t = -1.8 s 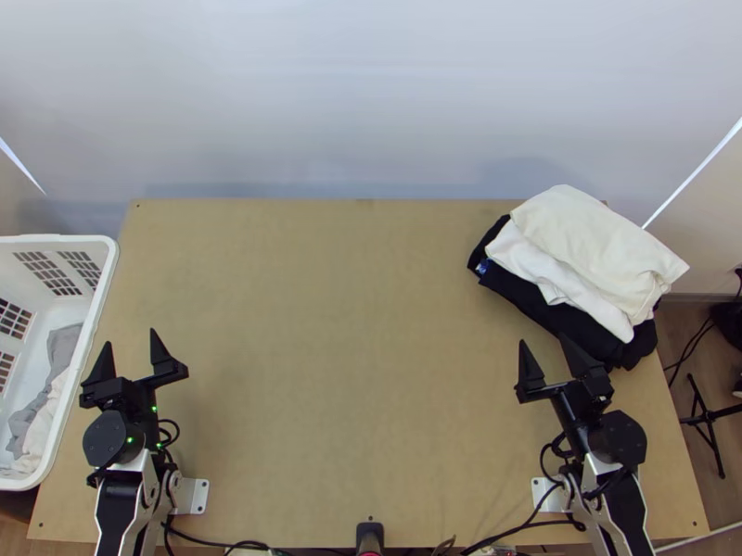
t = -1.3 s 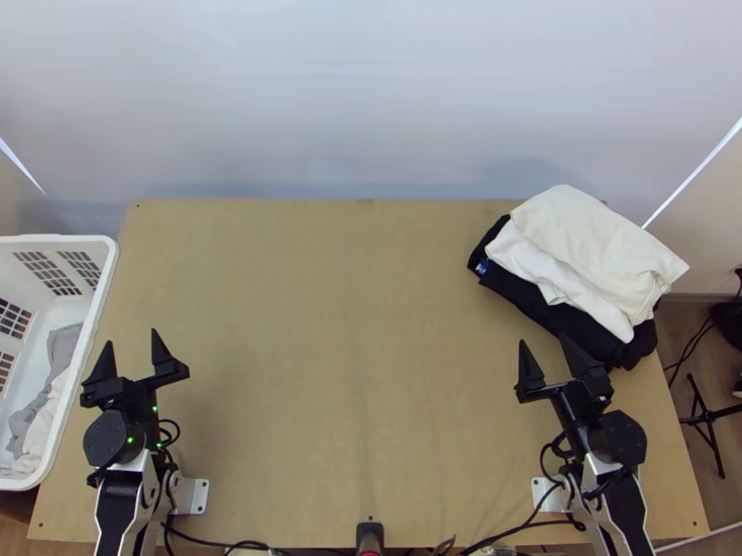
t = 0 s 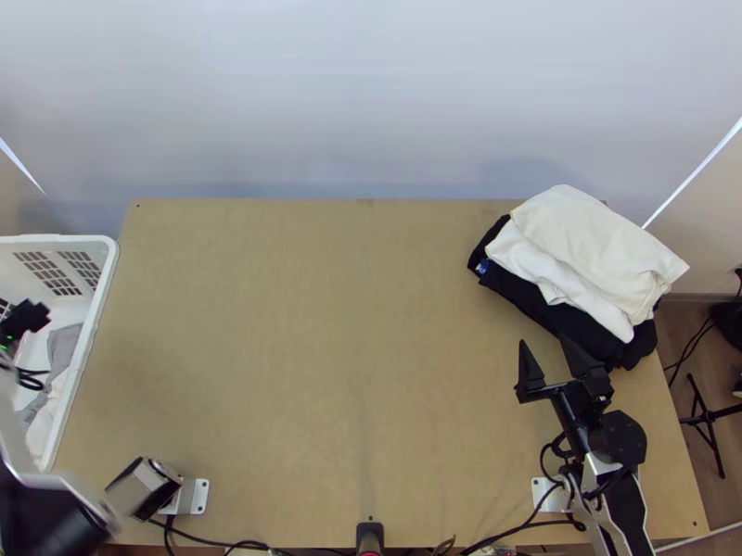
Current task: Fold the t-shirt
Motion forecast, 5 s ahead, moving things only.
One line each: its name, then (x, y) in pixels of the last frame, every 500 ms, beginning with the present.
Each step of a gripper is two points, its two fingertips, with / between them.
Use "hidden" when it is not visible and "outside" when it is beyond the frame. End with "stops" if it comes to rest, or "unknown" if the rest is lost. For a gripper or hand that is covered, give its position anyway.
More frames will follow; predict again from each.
cream t-shirt with orange and grey print: (37, 429) (35, 428) (34, 427) (29, 402) (22, 341) (27, 295) (37, 310) (49, 342) (49, 342) (49, 342) (43, 327)
grey garment: (46, 382) (46, 382) (46, 382) (50, 375) (59, 355) (65, 330) hidden hidden hidden hidden hidden
robot's left gripper: outside/(29, 315) (3, 395)/(32, 364) (35, 417)/(61, 389) (39, 393)/(39, 393) outside outside outside outside (19, 345)/(27, 335) (27, 359)/(38, 349) (14, 308)/(14, 308)

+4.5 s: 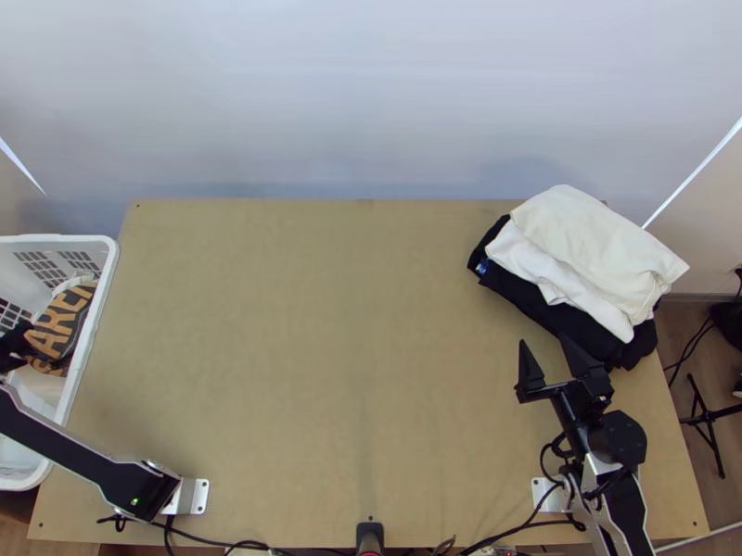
cream t-shirt with orange and grey print: (49, 342) (43, 327) (118, 295) (207, 274) (267, 310) (309, 337) (321, 347) (329, 353) (330, 353) (327, 346) (311, 307)
robot's left gripper: (27, 359)/(38, 349) (14, 308)/(14, 308) (32, 194)/(32, 194) (219, 226)/(219, 226) (356, 334)/(356, 334) (437, 359)/(457, 381) (347, 278)/(385, 304) (268, 331)/(298, 349) (281, 335)/(306, 350) (306, 335)/(314, 339) (286, 211)/(286, 211)

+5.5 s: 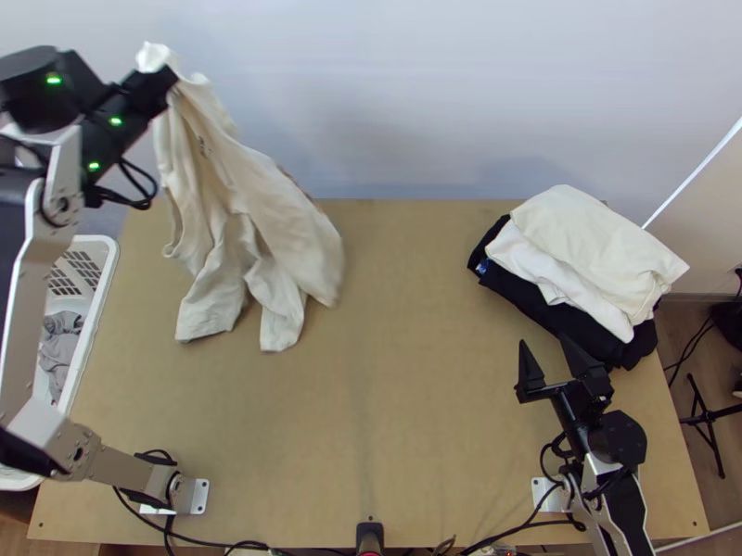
cream t-shirt with orange and grey print: (243, 220) (274, 244) (305, 267) (328, 296) (349, 325) (354, 331) stops
robot's left gripper: (170, 75)/(170, 75) (240, 140)/(240, 140) (363, 260)/(363, 260) (439, 361)/(439, 361) (492, 360)/(494, 361) (443, 263)/(488, 284) (265, 187)/(309, 185) (107, 245)/(154, 228) (90, 282)/(136, 262) (110, 290)/(152, 271) (115, 300)/(156, 281)
robot's right gripper: (517, 341)/(558, 333) (517, 341)/(558, 333) (517, 341)/(558, 333) (517, 341)/(558, 333) (517, 341)/(558, 333) (517, 341)/(558, 333) (517, 341)/(559, 333) (508, 345)/(545, 336) (488, 355)/(527, 336) (381, 360)/(415, 329) (287, 370)/(325, 348)

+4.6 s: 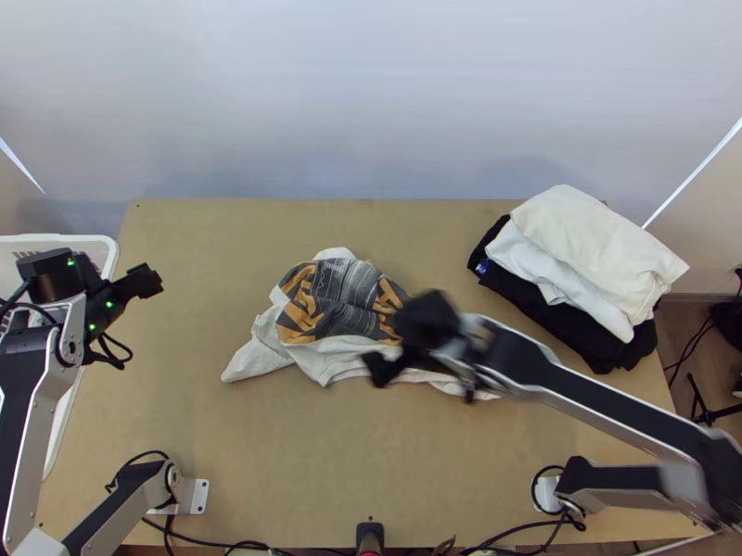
cream t-shirt with orange and grey print: (354, 331) (354, 331) (354, 331) (354, 331) (358, 329) (365, 327) (371, 325) (371, 325) (371, 325) (372, 323) (374, 319)
robot's left gripper: (113, 292)/(154, 273) (114, 301)/(155, 282) (110, 301)/(152, 283) (108, 303)/(150, 285) (110, 297)/(153, 280) (115, 290)/(158, 273) (109, 290)/(153, 274) (105, 282)/(149, 265) (97, 278)/(141, 260) (94, 279)/(139, 261) (97, 272)/(141, 255)
robot's right gripper: (351, 359)/(388, 332) (285, 373)/(321, 350) (288, 373)/(316, 352) (297, 345)/(298, 344) (351, 303)/(351, 303) (389, 282)/(389, 281) (381, 260)/(412, 256) (371, 291)/(406, 299) (350, 314)/(375, 323) (351, 292)/(357, 294) (345, 264)/(350, 266)

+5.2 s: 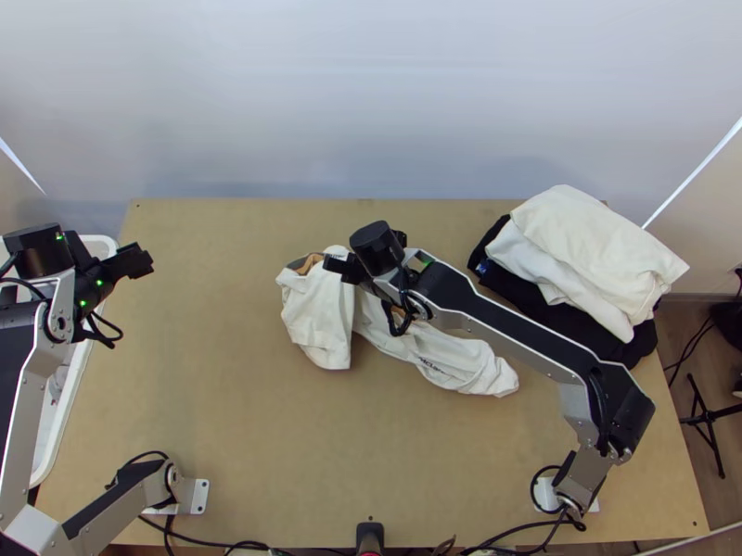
cream t-shirt with orange and grey print: (374, 319) (373, 323) (373, 324) (372, 325) (372, 325) (375, 322) (391, 304) (406, 286) (416, 278) stops
robot's left gripper: (98, 271)/(142, 253) (95, 270)/(140, 252) (93, 269)/(138, 250) (93, 270)/(138, 251) (90, 270)/(135, 251) (88, 269)/(133, 250) (93, 265)/(138, 246) (163, 267)/(205, 259) (261, 333)/(292, 359) (282, 357)/(300, 394) (302, 356)/(313, 390)
robot's right gripper: (345, 264)/(353, 265) (346, 275)/(358, 278) (351, 310)/(366, 312) (350, 313)/(364, 315) (353, 299)/(367, 302) (351, 295)/(360, 297) (343, 224)/(344, 224) (424, 123)/(424, 123) (456, 132)/(456, 132) (464, 137)/(464, 137) (463, 139)/(464, 139)

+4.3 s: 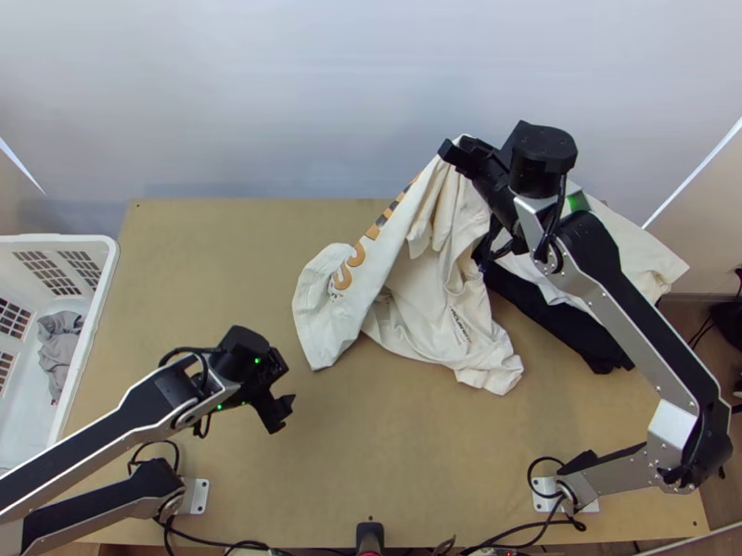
cream t-shirt with orange and grey print: (416, 280) (416, 281) (416, 281) (416, 281) (425, 273) (412, 237) (373, 153) (345, 158) (346, 249) (333, 344) (336, 222)
robot's left gripper: (273, 361)/(294, 399) (295, 359)/(308, 394) (307, 353)/(318, 386) (312, 350)/(321, 374) (306, 298)/(306, 298) (202, 192)/(202, 192) (80, 86)/(80, 86) outside outside outside (21, 92)/(21, 92)
robot's right gripper: (462, 136)/(462, 136) (465, 138)/(465, 138) (463, 139)/(463, 139) (463, 141)/(463, 141) (476, 136)/(476, 136) (536, 116)/(536, 116) (609, 10)/(609, 10) outside (727, 213)/(727, 213) (645, 301)/(645, 301) (557, 115)/(557, 115)

